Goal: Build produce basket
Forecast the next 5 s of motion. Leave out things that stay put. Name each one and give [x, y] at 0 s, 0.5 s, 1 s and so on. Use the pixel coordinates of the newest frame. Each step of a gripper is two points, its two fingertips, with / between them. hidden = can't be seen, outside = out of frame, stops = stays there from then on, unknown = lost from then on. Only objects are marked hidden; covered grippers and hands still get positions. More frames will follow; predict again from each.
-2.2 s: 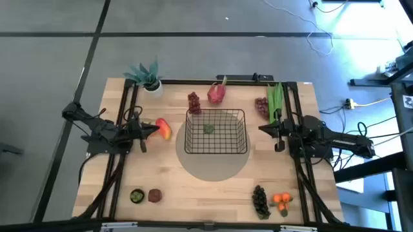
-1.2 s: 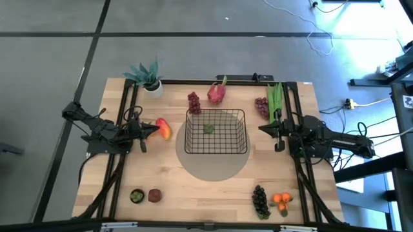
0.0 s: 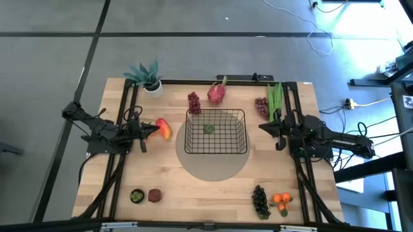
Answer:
robot's left gripper: [160, 127]/[160, 127] [160, 127]/[160, 127] [160, 127]/[160, 127] [159, 124]/[159, 124] [148, 105]/[148, 105] [148, 96]/[148, 96] [153, 114]/[153, 114] [147, 127]/[147, 127] stops
robot's right gripper: [259, 126]/[259, 126] [263, 115]/[263, 115] [260, 105]/[260, 105] [251, 102]/[251, 102] [246, 101]/[246, 101] [246, 98]/[246, 98] [247, 95]/[247, 95] [245, 106]/[245, 106] [257, 126]/[257, 126] [258, 131]/[258, 131] [256, 124]/[256, 123]

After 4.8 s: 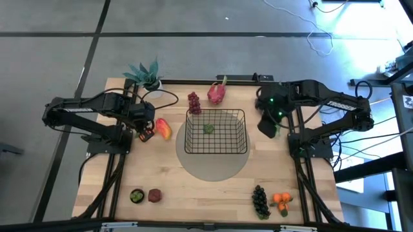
robot's right gripper: [258, 126]/[258, 126] [251, 113]/[254, 109] [235, 88]/[239, 87] [224, 77]/[228, 78] [222, 78]/[226, 80] [224, 79]/[228, 80] [224, 81]/[228, 83] [221, 83]/[225, 85] [223, 85]/[223, 85] [221, 87]/[221, 87] [219, 84]/[219, 84]

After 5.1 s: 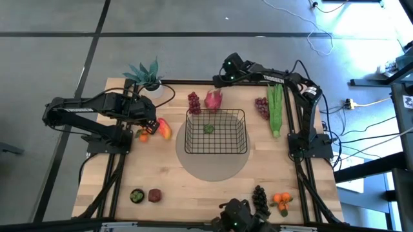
pink dragon fruit: [214, 99] [214, 99] [214, 99] [214, 99] [213, 100] [213, 101] [213, 101] [213, 102] [212, 98] [213, 89] [222, 88]
robot's left gripper: [150, 119]/[150, 119] [150, 119]/[150, 119] [150, 119]/[150, 119] [150, 118]/[150, 118] [150, 118]/[150, 118] [150, 118]/[150, 118] [150, 118]/[150, 118] [150, 118]/[150, 118] [150, 118]/[150, 118] [150, 116]/[150, 116] [158, 113]/[158, 113]
robot's right gripper: [219, 84]/[219, 84] [216, 86]/[218, 86] [220, 85]/[224, 85] [219, 87]/[223, 87] [218, 89]/[222, 90] [214, 91]/[218, 92] [214, 92]/[217, 93] [215, 95]/[215, 95] [209, 88]/[209, 88] [206, 75]/[206, 75] [215, 75]/[215, 75]

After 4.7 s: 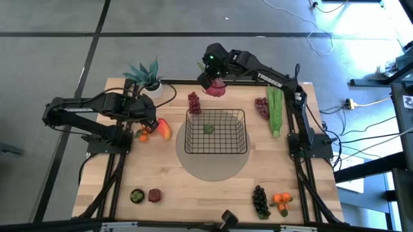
pink dragon fruit: [214, 84] [228, 90] [238, 102] [241, 111] [233, 118] [223, 124] [211, 126] [200, 128] stops
robot's left gripper: [150, 114]/[150, 114] [163, 112]/[163, 112] [169, 112]/[169, 112] [175, 114]/[175, 114] stops
robot's right gripper: [207, 71]/[207, 71] [224, 76]/[224, 76] [239, 87]/[239, 87] [245, 100]/[245, 100] [228, 106]/[228, 106] [226, 114]/[226, 114] [210, 114]/[210, 114] [192, 119]/[192, 119] stops

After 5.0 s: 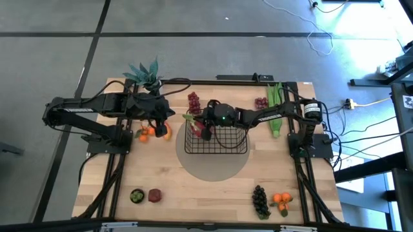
robot's left gripper: [176, 113]/[176, 113] [176, 113]/[176, 113] [176, 113]/[176, 113] [176, 113]/[176, 113] [175, 112]/[175, 112] [163, 113]/[163, 113] [155, 122]/[155, 122] [153, 143]/[153, 143] [149, 165]/[149, 165] [148, 171]/[148, 171] [148, 171]/[148, 171]
robot's right gripper: [194, 118]/[194, 118] [194, 118]/[194, 118] [194, 120]/[195, 117] [193, 114]/[194, 111] [197, 107]/[198, 103] [217, 99]/[218, 95] [229, 110]/[230, 106] [242, 121]/[242, 117] [249, 141]/[248, 138] [262, 170]/[263, 169] [261, 183]/[263, 182]

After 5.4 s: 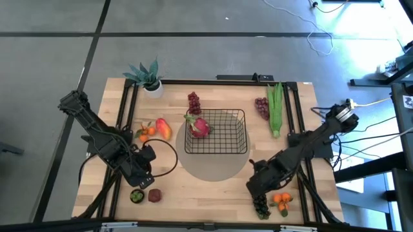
robot's right gripper: [263, 192]/[266, 191] [258, 198]/[260, 197] [261, 201]/[263, 200] [259, 198]/[262, 196] [257, 195]/[259, 194] [259, 193]/[260, 192] [259, 192]/[264, 189] [258, 195]/[263, 192] [259, 193]/[260, 192] [256, 192]/[256, 192] [255, 181]/[255, 181]

